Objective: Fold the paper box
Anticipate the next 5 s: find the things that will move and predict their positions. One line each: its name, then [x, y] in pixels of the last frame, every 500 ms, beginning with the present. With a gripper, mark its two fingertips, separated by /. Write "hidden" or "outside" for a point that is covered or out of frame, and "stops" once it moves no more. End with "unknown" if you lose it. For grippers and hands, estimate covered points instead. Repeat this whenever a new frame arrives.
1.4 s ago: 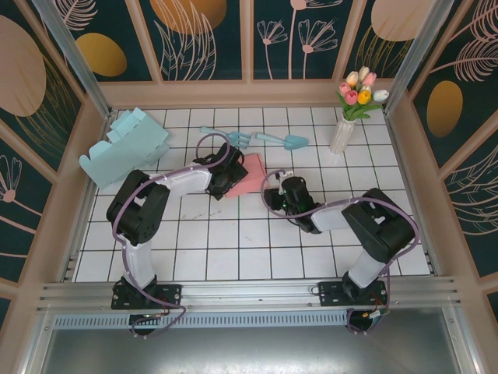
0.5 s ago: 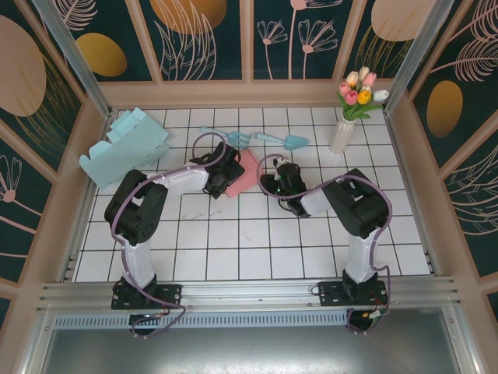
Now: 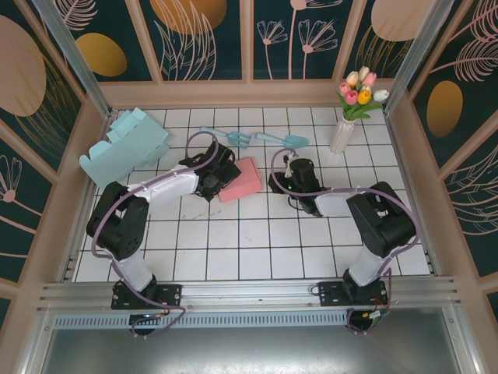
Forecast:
pink paper box: [237, 179] [237, 180] [237, 181] [237, 182] [232, 186] [228, 191] [226, 192] [225, 189] [226, 191] [229, 197] [225, 197]
robot's left gripper: [214, 191]/[232, 174] [220, 147]/[243, 143] [230, 157]/[250, 155] [232, 159]/[248, 156] [253, 172]/[268, 168] [206, 160]/[225, 151] [208, 180]/[223, 171] [215, 174]/[230, 167] [216, 177]/[233, 169] [205, 195]/[223, 187] [209, 203]/[225, 196]
robot's right gripper: [271, 177]/[273, 177] [269, 192]/[269, 192] [262, 190]/[262, 190] [262, 183]/[262, 183] [255, 180]/[255, 180] [257, 181]/[257, 181] [246, 176]/[246, 176] [242, 174]/[242, 174] [254, 185]/[254, 185] [258, 209]/[258, 209] [244, 219]/[244, 219]

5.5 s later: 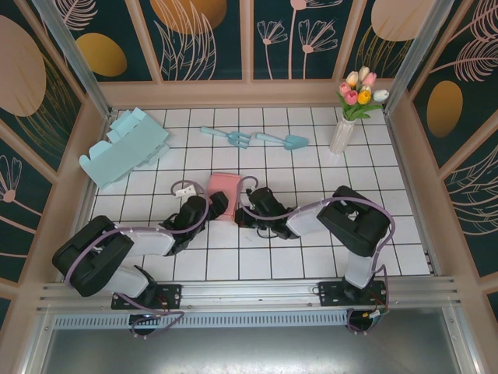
pink paper box: [222, 196] [231, 197] [233, 197] [245, 190] [266, 179] [291, 169] [301, 167] stops
robot's left gripper: [205, 205]/[223, 196] [200, 187]/[220, 177] [200, 207]/[217, 198] [212, 211]/[229, 201] [241, 182]/[259, 175] [274, 162]/[291, 158] [277, 164]/[297, 160] [238, 162]/[261, 158] [162, 162]/[186, 154] [142, 152]/[164, 143] [155, 157]/[172, 152]
robot's right gripper: [235, 217]/[235, 217] [248, 208]/[248, 208] [258, 185]/[268, 184] [242, 182]/[252, 178] [279, 175]/[287, 175] [312, 166]/[319, 169] [320, 164]/[330, 169] [300, 160]/[312, 161] [261, 191]/[274, 185] [250, 196]/[262, 189] [248, 196]/[260, 188]

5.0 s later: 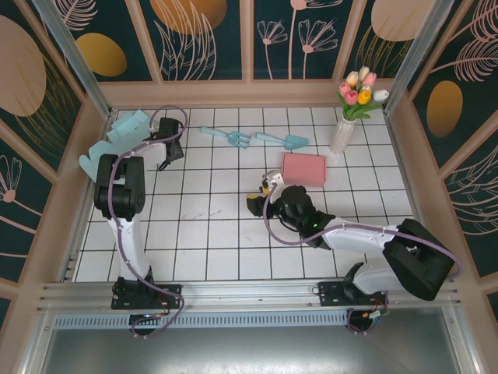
light blue paper box: [125, 149] [135, 157] [190, 183] [221, 202] [238, 210] [245, 207] [246, 215] [246, 214] [247, 214] [249, 215] [251, 215]
robot's left gripper: [155, 157]/[172, 152] [179, 151]/[179, 151] [234, 163]/[235, 162] [232, 163]/[251, 159] [190, 186]/[211, 180] [208, 184]/[208, 184] [205, 192]/[205, 192] [204, 192]/[205, 193] [204, 192]/[205, 193] [204, 193]/[204, 193] [180, 188]/[191, 188]
robot's right gripper: [248, 196]/[260, 188] [249, 195]/[261, 188] [279, 187]/[293, 184] [299, 172]/[317, 173] [265, 162]/[282, 158] [249, 166]/[262, 154] [245, 182]/[250, 165] [254, 187]/[255, 170] [266, 178]/[267, 171] [265, 179]/[265, 179] [268, 181]/[268, 181]

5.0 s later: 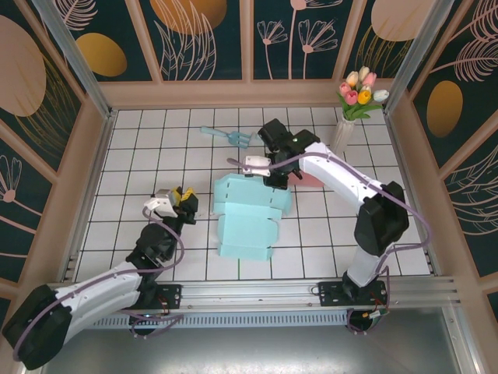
light blue paper box: [251, 215] [252, 225] [253, 220] [253, 217] [259, 216] stops
robot's left gripper: [181, 187]/[191, 188] [199, 187]/[214, 190] [207, 186]/[224, 194] [202, 181]/[224, 186] [218, 193]/[231, 197] [224, 191]/[238, 192] [216, 197]/[230, 196] [210, 203]/[223, 202] [226, 205]/[239, 204] [237, 207]/[250, 207] [206, 201]/[225, 203]
robot's right gripper: [268, 181]/[268, 181] [264, 186]/[264, 186] [266, 184]/[266, 184] [266, 185]/[266, 185] [276, 178]/[276, 178] [278, 181]/[278, 181] stops

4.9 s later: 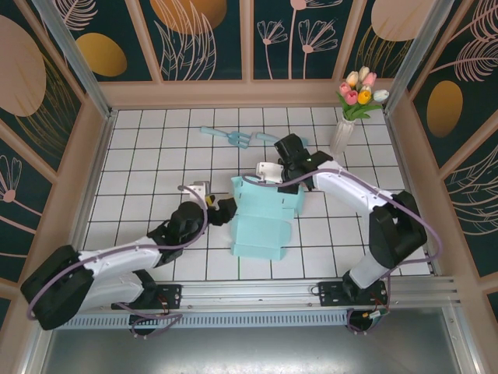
light blue paper box: [263, 215] [260, 217] [261, 217] [264, 216] [265, 216] [265, 216] [265, 215] [262, 214] [257, 213] [251, 213] [250, 213]
robot's left gripper: [215, 197]/[234, 198] [202, 203]/[221, 207] [201, 205]/[220, 209] [211, 209]/[228, 214] [220, 205]/[235, 210] [227, 202]/[240, 206] [232, 200]/[241, 203] [233, 193]/[241, 195] [226, 190]/[229, 190] [220, 190]/[223, 190] [212, 190]/[225, 189]
robot's right gripper: [280, 180]/[280, 180] [268, 179]/[268, 179] [268, 184]/[268, 184] [269, 184]/[269, 184] [270, 184]/[270, 184] [270, 184]/[270, 184] [270, 185]/[270, 184] [269, 185]/[269, 184] [267, 185]/[267, 185] [261, 186]/[261, 186] [261, 185]/[261, 185]

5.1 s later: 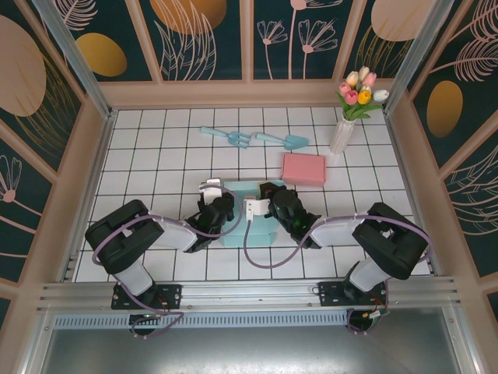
light blue paper box: [251, 213] [252, 212] [246, 212] [236, 214] [233, 215] [232, 215] [231, 215] [231, 215] [237, 212] [235, 213] [234, 215]
robot's left gripper: [212, 190]/[226, 189] [217, 188]/[227, 188] [221, 191]/[223, 192] [207, 194]/[209, 194] [203, 196]/[205, 196] [203, 196]/[205, 196] [202, 197]/[204, 197] [202, 197]/[203, 196] [205, 196]/[207, 196] stops
robot's right gripper: [262, 185]/[262, 185] [263, 184]/[263, 184] [258, 187]/[259, 184] [269, 179]/[276, 173] [249, 189]/[259, 187] [235, 183]/[246, 181] [233, 189]/[244, 187] [238, 192]/[248, 189] [257, 189]/[269, 187] [243, 198]/[253, 195] [240, 200]/[250, 195]

